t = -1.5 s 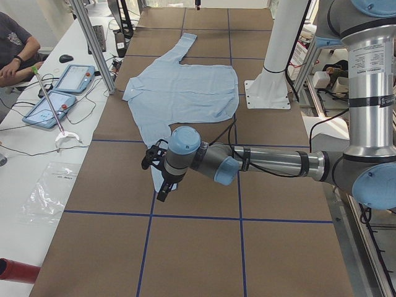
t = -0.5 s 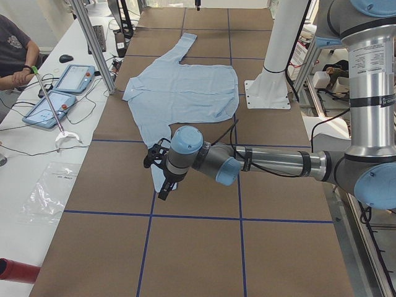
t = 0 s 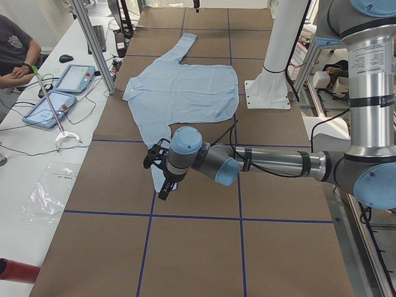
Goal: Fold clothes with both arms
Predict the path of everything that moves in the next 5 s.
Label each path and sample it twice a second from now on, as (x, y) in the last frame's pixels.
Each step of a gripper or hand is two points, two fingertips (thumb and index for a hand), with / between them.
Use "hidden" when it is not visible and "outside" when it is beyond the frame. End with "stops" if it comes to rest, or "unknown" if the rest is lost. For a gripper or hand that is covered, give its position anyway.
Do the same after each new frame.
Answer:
hand on the right: (12, 72)/(12, 78) (13, 74)/(14, 80) (14, 75)/(16, 81) (15, 76)/(17, 82) (14, 76)/(18, 82) (14, 75)/(19, 82) (14, 75)/(19, 82) stops
robot's right gripper: (198, 12)/(196, 8) (189, 19)/(188, 15) (186, 28)/(185, 23) (183, 33)/(183, 28) (184, 34)/(185, 30) (185, 35)/(186, 31) (186, 36)/(186, 32) (185, 35)/(185, 34) (184, 34)/(184, 34) (182, 35)/(182, 35) (179, 56)/(179, 56)

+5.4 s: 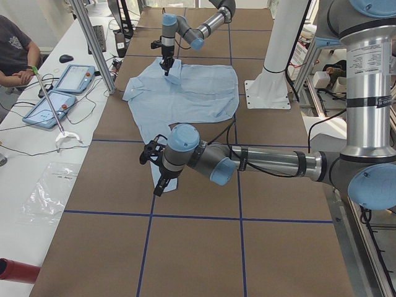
robot's left gripper: (158, 192)/(169, 173) (157, 193)/(168, 174) (148, 184)/(159, 167) (151, 189)/(159, 172) (157, 191)/(162, 176) (159, 193)/(163, 179) (160, 194)/(164, 181) (160, 193)/(162, 184) (159, 182)/(159, 182) (161, 145)/(161, 144) (173, 97)/(173, 97)
robot's right gripper: (167, 75)/(167, 75) (166, 87)/(166, 87) (167, 93)/(169, 92) (165, 93)/(173, 89) (167, 84)/(175, 80) (169, 77)/(176, 74) (170, 74)/(177, 71) (170, 74)/(177, 71) (170, 74)/(177, 71) (174, 64)/(180, 60) (178, 55)/(182, 50)

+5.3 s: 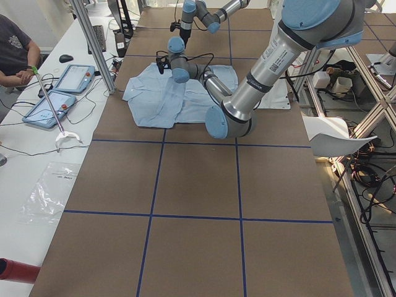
robot's left gripper: (175, 77)/(175, 77) (180, 64)/(180, 63) (184, 59)/(183, 53) (197, 64)/(193, 51) (200, 69)/(196, 55) (199, 69)/(195, 56) (198, 71)/(194, 58) (198, 71)/(194, 58) (198, 72)/(194, 59) (208, 86)/(203, 74) (221, 107)/(217, 97)
robot's right gripper: (181, 54)/(184, 48) (183, 52)/(186, 46) (185, 52)/(188, 46) (201, 60)/(206, 55) (222, 69)/(228, 64) (227, 70)/(232, 65) (228, 69)/(231, 66) (229, 68)/(230, 66) (230, 67)/(231, 67) (231, 65)/(231, 65) (231, 64)/(231, 64)

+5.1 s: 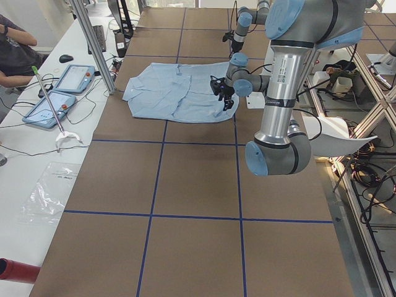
hand on the left: (29, 76)/(33, 77) (29, 76)/(33, 77) (29, 76)/(33, 77) (29, 76)/(33, 77) (29, 76)/(33, 77) (29, 76)/(33, 77) (28, 79)/(29, 82) (28, 81)/(26, 87) stops
robot's left gripper: (224, 110)/(220, 101) (230, 116)/(226, 109) (227, 118)/(224, 112) (224, 118)/(222, 112) (223, 118)/(221, 113) (221, 115)/(221, 115) (221, 113)/(221, 113) (222, 116)/(221, 114) (224, 117)/(222, 113) stops

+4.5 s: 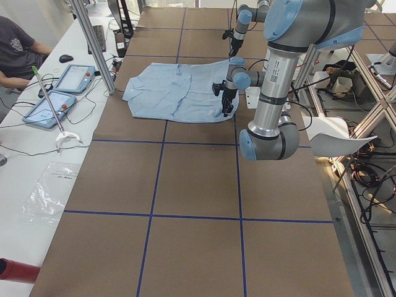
hand on the left: (28, 81)/(26, 87) (28, 81)/(26, 87) (28, 81)/(26, 87) (30, 74)/(33, 75) (31, 74)/(34, 74) (30, 75)/(33, 76) (29, 76)/(33, 77) (29, 76)/(33, 77) (29, 76)/(33, 77) (29, 76)/(33, 77) outside
robot's left gripper: (225, 117)/(223, 113) (226, 117)/(224, 113) (226, 118)/(224, 115) (224, 115)/(224, 115) (225, 114)/(225, 114) (227, 116)/(227, 116) (231, 118)/(231, 118) (234, 119)/(232, 115) stops

